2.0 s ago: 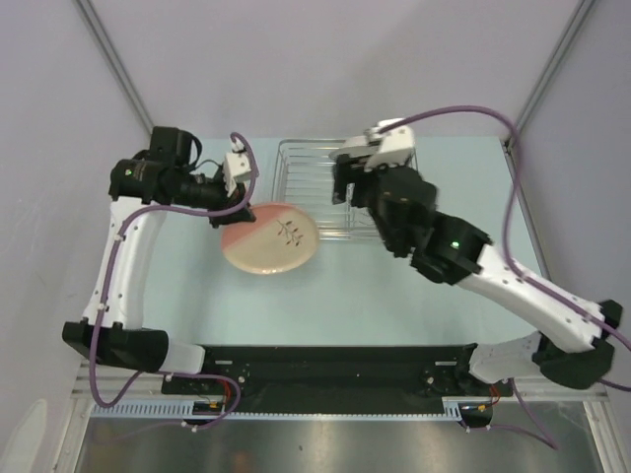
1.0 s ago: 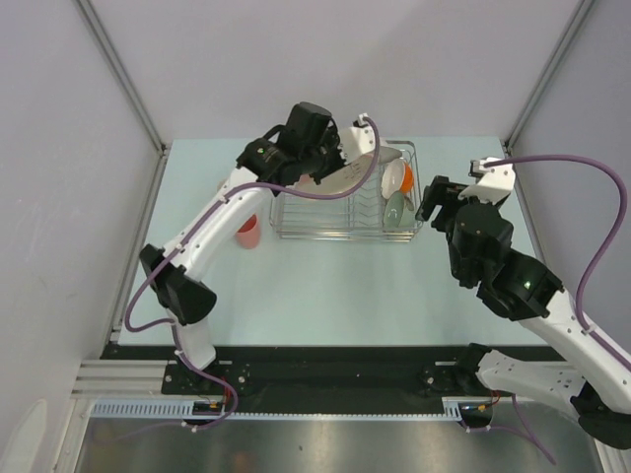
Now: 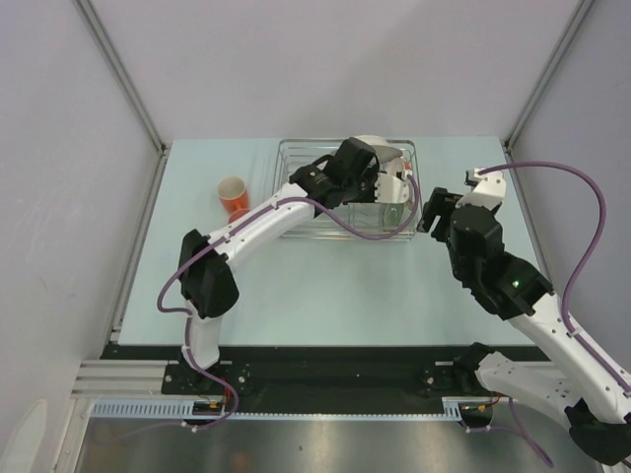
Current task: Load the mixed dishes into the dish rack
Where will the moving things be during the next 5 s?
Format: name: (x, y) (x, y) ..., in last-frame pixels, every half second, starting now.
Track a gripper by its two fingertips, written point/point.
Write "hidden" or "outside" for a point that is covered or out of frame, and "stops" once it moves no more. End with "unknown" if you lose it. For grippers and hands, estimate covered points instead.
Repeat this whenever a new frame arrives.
pink and cream plate: (362, 197) (363, 200) (363, 200) (363, 200) (363, 200) (363, 200) (363, 200) (363, 200) (363, 200) (366, 207) (370, 222)
wire dish rack: (345, 189) (345, 189) (345, 189) (345, 189) (345, 189) (345, 189) (345, 189) (345, 189) (345, 189) (347, 196) (351, 209)
white deep plate: (367, 152) (367, 152) (367, 152) (367, 152) (367, 152) (367, 152) (367, 152) (367, 152) (367, 152) (367, 158) (372, 169)
orange and white bowl: (397, 177) (397, 177) (397, 177) (397, 177) (397, 177) (397, 177) (397, 177) (397, 177) (397, 177) (398, 183) (403, 195)
green bowl: (397, 209) (397, 209) (397, 209) (397, 209) (397, 209) (397, 209) (397, 209) (397, 209) (397, 209) (399, 216) (404, 229)
robot's left gripper: (364, 182)/(364, 185) (367, 184)/(366, 195) (369, 160)/(366, 195) (320, 138)/(329, 178) (287, 190)/(303, 220) (275, 180)/(297, 204) (274, 185)/(295, 208) (270, 182)/(293, 203) (267, 183)/(290, 203) (265, 194)/(287, 215) (267, 213)/(288, 236)
robot's right gripper: (428, 204)/(460, 210) (423, 207)/(454, 213) (421, 209)/(451, 214) (415, 211)/(446, 216) (433, 220)/(458, 231) (424, 224)/(447, 234) (422, 228)/(443, 238) (420, 221)/(442, 231) (419, 223)/(439, 233) (422, 227)/(438, 236) (430, 246)/(446, 256)

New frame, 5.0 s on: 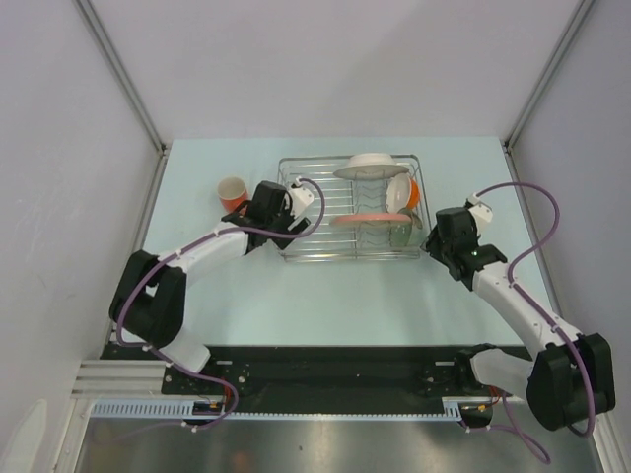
orange mug: (234, 195) (234, 195) (234, 195) (234, 195) (234, 195) (234, 195) (235, 197) (234, 198) (232, 199) (232, 191) (248, 187)
robot's left gripper: (267, 211)/(288, 233) (262, 218)/(285, 242) (227, 163)/(260, 180) (192, 192)/(224, 195) (191, 205)/(222, 203) (199, 195)/(227, 190) (204, 197)/(225, 192) (211, 196)/(227, 192) (220, 196)/(222, 196) (217, 184)/(219, 183) (233, 178)/(235, 177)
robot's right gripper: (430, 244)/(445, 253) (430, 254)/(448, 265) (437, 240)/(457, 252) (401, 225)/(423, 229) (317, 203)/(339, 200) (308, 221)/(329, 216) (319, 232)/(340, 227) (332, 227)/(354, 224) (336, 227)/(357, 225) (328, 223)/(358, 221) (312, 216)/(331, 220)

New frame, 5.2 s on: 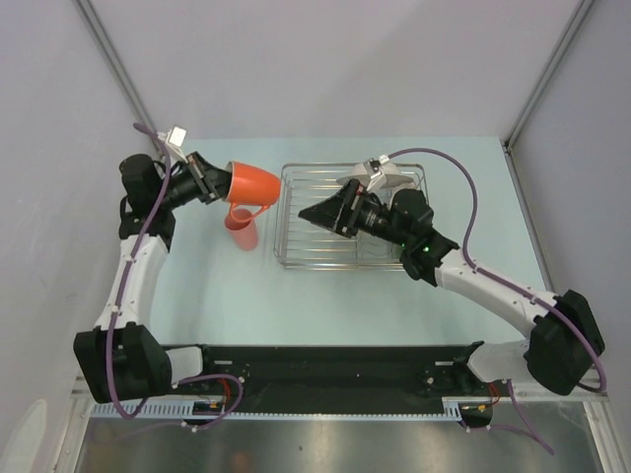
orange mug: (253, 186) (264, 197) (271, 203) (276, 206) (279, 205) (285, 205) (299, 188) (289, 189) (300, 194) (308, 200) (307, 203)
robot's left gripper: (247, 179)/(248, 178) (268, 187)/(267, 187) (276, 194)/(276, 193) (280, 198)/(281, 198) (281, 198)/(282, 197) (276, 208)/(283, 206) (237, 202)/(248, 197) (214, 200)/(236, 200) (211, 204)/(234, 204) stops
robot's right gripper: (300, 213)/(312, 219) (292, 211)/(296, 219) (291, 205)/(288, 215) (283, 207)/(280, 217) (280, 205)/(278, 216) (282, 207)/(285, 216) (301, 192)/(315, 198) (263, 183)/(293, 175) (296, 203)/(322, 193) (304, 207)/(329, 197) (297, 205)/(322, 196)

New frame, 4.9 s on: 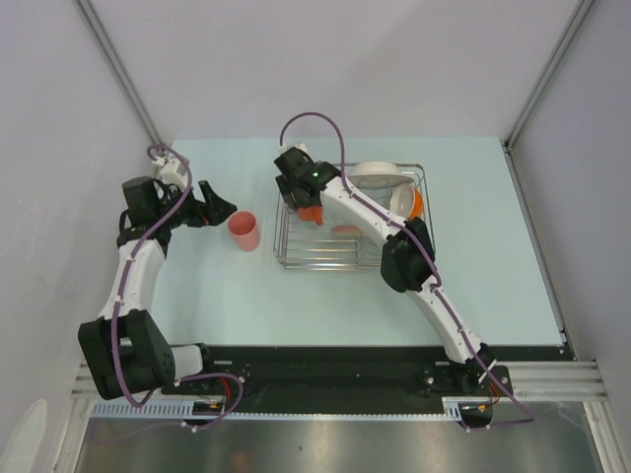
pink cup: (244, 231) (244, 231) (244, 231) (244, 231) (244, 231) (238, 217) (243, 223) (252, 238) (253, 231) (256, 231) (267, 228)
robot's left gripper: (212, 207)/(235, 207) (212, 212)/(235, 212) (212, 214)/(236, 215) (221, 217)/(236, 218) (230, 224)/(244, 226) (238, 220)/(239, 220) (243, 216)/(243, 216) (249, 221)/(249, 221) (250, 212)/(250, 212) stops
robot's right gripper: (299, 206)/(323, 196) (292, 204)/(320, 192) (294, 210)/(322, 197) (282, 190)/(315, 175) (295, 202)/(330, 189) (299, 219)/(334, 210) (272, 219)/(296, 214) (266, 230)/(278, 228) (249, 246)/(255, 247) (253, 239)/(258, 242) (257, 232)/(261, 235)

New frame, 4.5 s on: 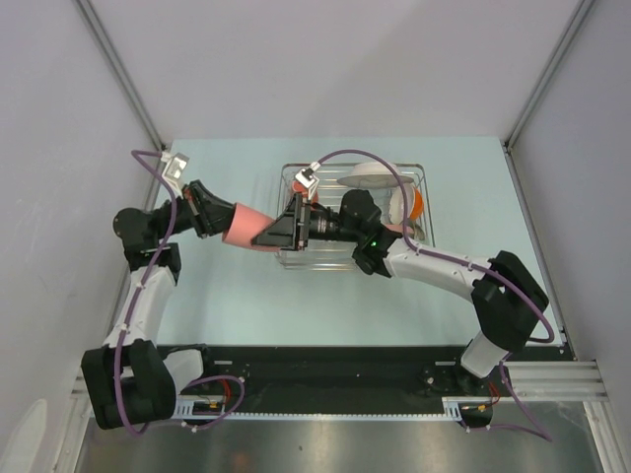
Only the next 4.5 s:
pink cup: (255, 231) (267, 228) (278, 226) (298, 239) (301, 231) stops
robot's left gripper: (251, 213)/(251, 213) (252, 212)/(252, 213) (241, 205)/(253, 214) (215, 217)/(236, 222) (211, 229)/(235, 235) (212, 232)/(235, 239) stops
robot's right gripper: (252, 241)/(258, 243) (256, 232)/(260, 235) (267, 233)/(276, 236) (300, 243)/(324, 240) (293, 238)/(318, 229) (295, 240)/(319, 229) (298, 241)/(321, 230) (301, 241)/(323, 230) (294, 245)/(322, 230) (293, 240)/(322, 223)

